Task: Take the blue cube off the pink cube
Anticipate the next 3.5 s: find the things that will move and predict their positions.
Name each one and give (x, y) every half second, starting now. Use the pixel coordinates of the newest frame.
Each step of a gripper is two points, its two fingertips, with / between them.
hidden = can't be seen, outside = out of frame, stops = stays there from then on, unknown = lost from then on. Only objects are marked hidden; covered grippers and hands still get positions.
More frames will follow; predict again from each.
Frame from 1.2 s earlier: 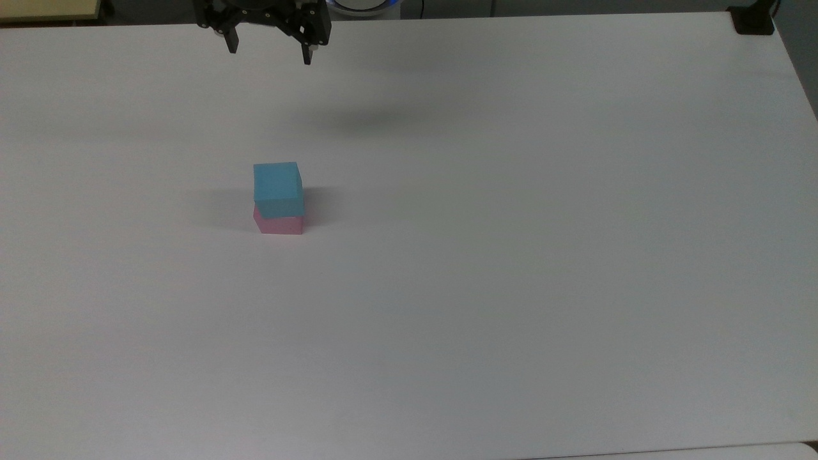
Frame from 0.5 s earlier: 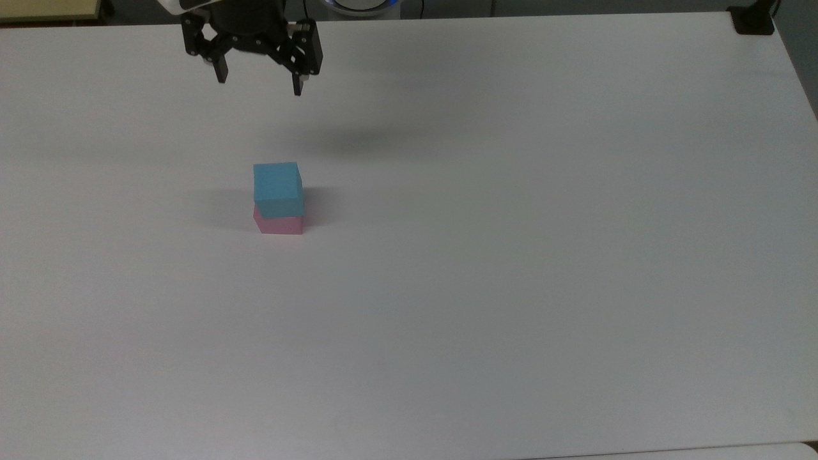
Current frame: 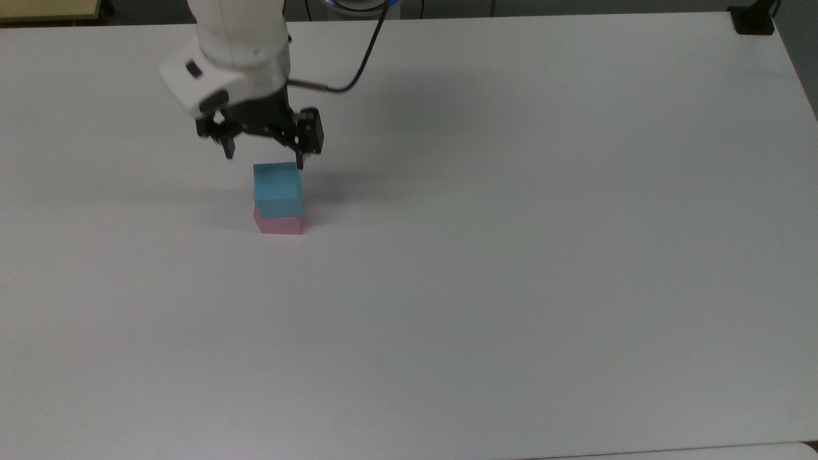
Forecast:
blue cube: (279, 190) (279, 190) (269, 187) (354, 154) (429, 134) (441, 133) stops
gripper: (232, 155)/(299, 165) (256, 191)/(316, 194) (246, 191)/(286, 192) (339, 155)/(380, 153) (422, 130)/(456, 125) (427, 132)/(475, 132) (400, 103)/(460, 104) (260, 49)/(331, 57)

